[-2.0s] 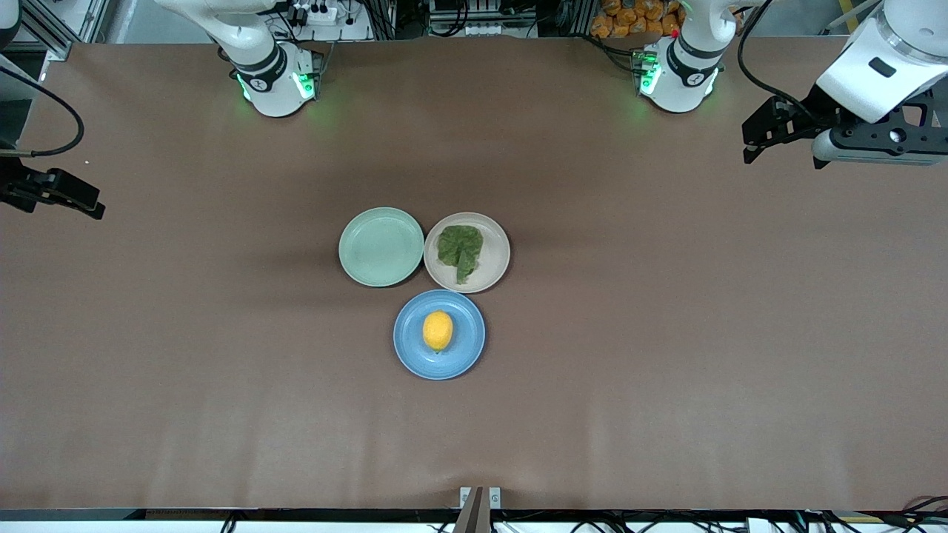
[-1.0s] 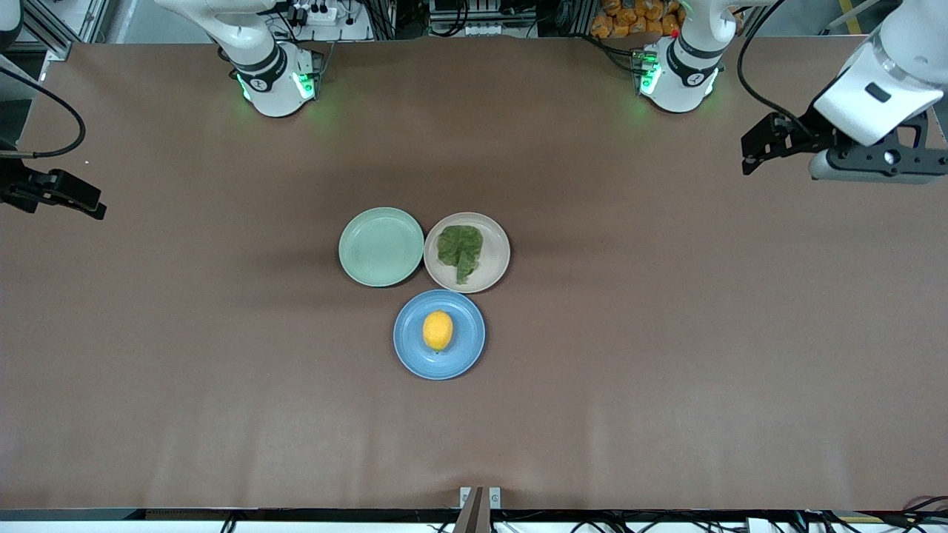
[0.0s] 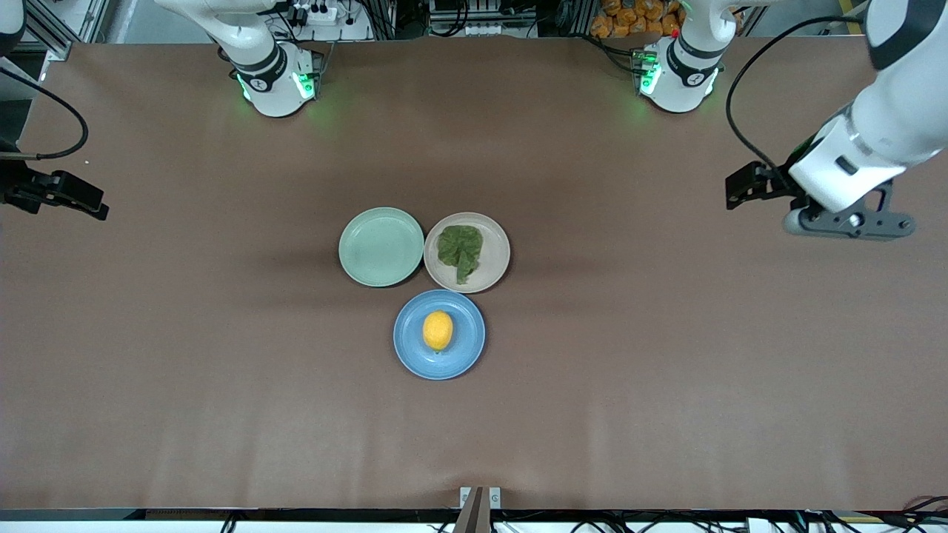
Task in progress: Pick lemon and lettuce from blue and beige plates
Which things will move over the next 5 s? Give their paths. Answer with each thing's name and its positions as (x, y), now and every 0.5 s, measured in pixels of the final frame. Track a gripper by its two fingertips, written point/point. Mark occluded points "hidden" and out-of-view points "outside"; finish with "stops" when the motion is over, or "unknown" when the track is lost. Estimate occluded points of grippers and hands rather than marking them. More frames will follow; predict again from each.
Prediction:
robot's left gripper: (731, 205)/(790, 209) (685, 224)/(739, 231) (648, 234)/(699, 243) (588, 238)/(635, 245) (528, 247)/(572, 249) (488, 256)/(529, 254) (461, 248)/(499, 245) (452, 246)/(489, 243) (446, 243)/(482, 241) (446, 249)/(478, 248) (456, 251)/(463, 251)
robot's right gripper: (42, 208)/(104, 214) (45, 209)/(106, 215) (51, 212)/(112, 217) (64, 214)/(125, 217) (89, 222)/(145, 227) (162, 247)/(213, 256) (233, 277)/(279, 291) (314, 305)/(355, 320) (360, 325)/(396, 343) (390, 330)/(424, 348) (412, 327)/(445, 342)

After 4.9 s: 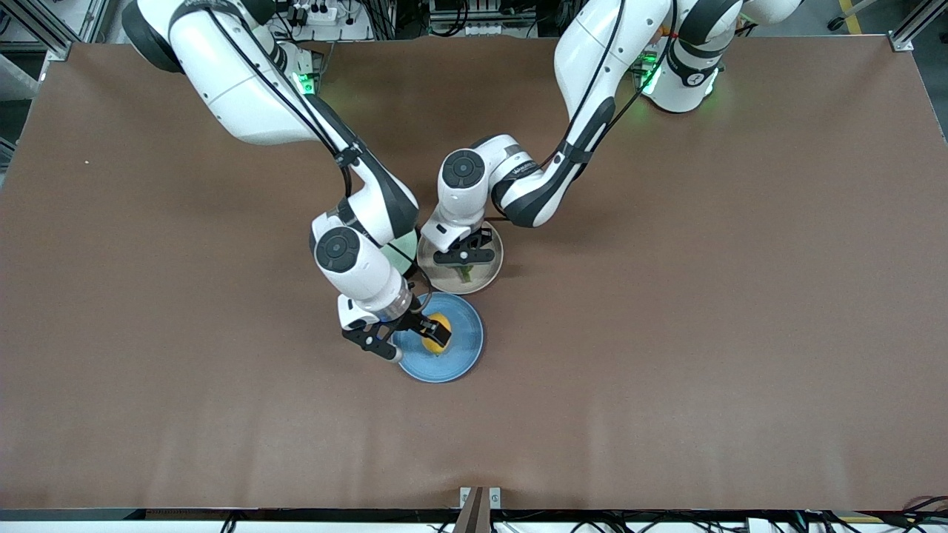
yellow lemon: (436, 333) (435, 336) (434, 338) (432, 339) (428, 342) (401, 346) (334, 341) (271, 333) (228, 318) (188, 305) (190, 314)
green lettuce leaf: (461, 252) (465, 252) (486, 251) (532, 274) (604, 308) (665, 328) (654, 330) (644, 332) stops
robot's left gripper: (454, 251)/(465, 250) (462, 249)/(464, 249) (485, 243)/(487, 243) (528, 269)/(530, 269) (594, 303)/(597, 303) (669, 329)/(671, 329) (675, 331)/(679, 330) (665, 323)/(700, 318) (696, 297)/(742, 286) (726, 265)/(771, 251) (750, 259)/(799, 246)
robot's right gripper: (409, 328)/(442, 343) (418, 325)/(451, 339) (421, 324)/(454, 337) (428, 328)/(452, 336) (426, 332)/(449, 341) (407, 334)/(431, 346) (345, 337)/(371, 349) (262, 312)/(293, 318) (208, 292)/(242, 295) (178, 288)/(211, 290) (176, 302)/(207, 303)

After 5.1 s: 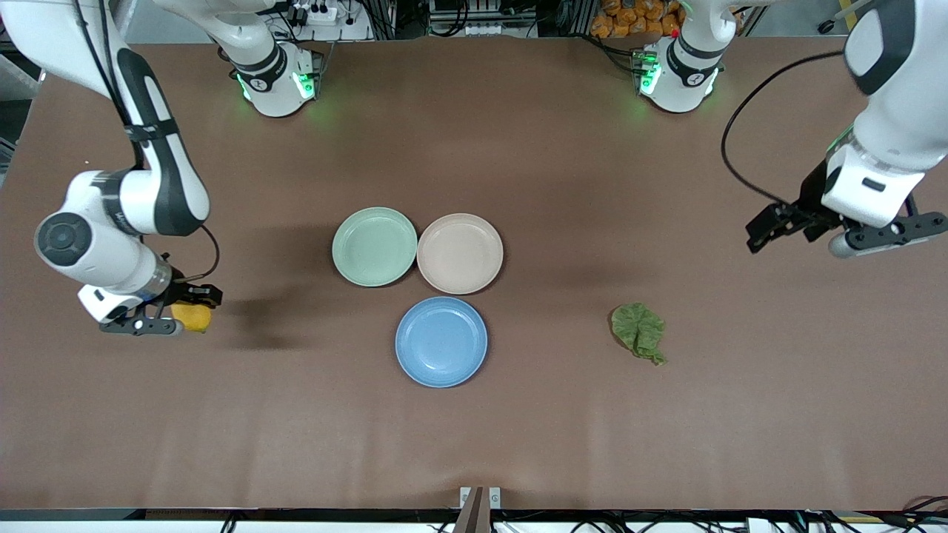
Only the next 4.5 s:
yellow lemon: (191, 315) (216, 317) (220, 318) stops
robot's left gripper: (753, 250)/(805, 238) (774, 204)/(834, 198) (783, 188)/(846, 184) (776, 186)/(840, 183) (776, 185)/(841, 185) (773, 183)/(838, 185) (772, 184)/(836, 185) (771, 185)/(836, 186) (771, 185)/(835, 187) (764, 185)/(828, 187)
robot's right gripper: (183, 303)/(213, 304) (209, 308)/(237, 308) (219, 314)/(246, 314) (197, 312)/(237, 312) (170, 297)/(213, 298) (129, 264)/(178, 265) (81, 248)/(139, 250) (39, 233)/(102, 236) (28, 225)/(91, 228) (25, 224)/(88, 227)

